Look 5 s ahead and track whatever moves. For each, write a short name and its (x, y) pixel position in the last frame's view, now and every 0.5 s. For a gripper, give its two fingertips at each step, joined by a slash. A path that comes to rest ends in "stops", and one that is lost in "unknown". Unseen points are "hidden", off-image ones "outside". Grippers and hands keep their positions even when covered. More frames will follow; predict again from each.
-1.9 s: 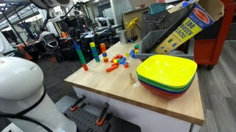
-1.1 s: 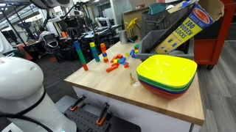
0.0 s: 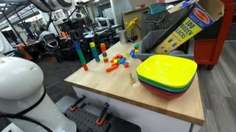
gripper: (82, 45)/(76, 45) (83, 46)/(77, 46) (83, 47)/(78, 47) (84, 48)/(78, 48) (83, 47)/(77, 47) (81, 46)/(75, 45) (85, 39)/(79, 37) (100, 32)/(94, 31) (117, 36)/(110, 35) (128, 40)/(118, 40) (130, 41)/(118, 44)

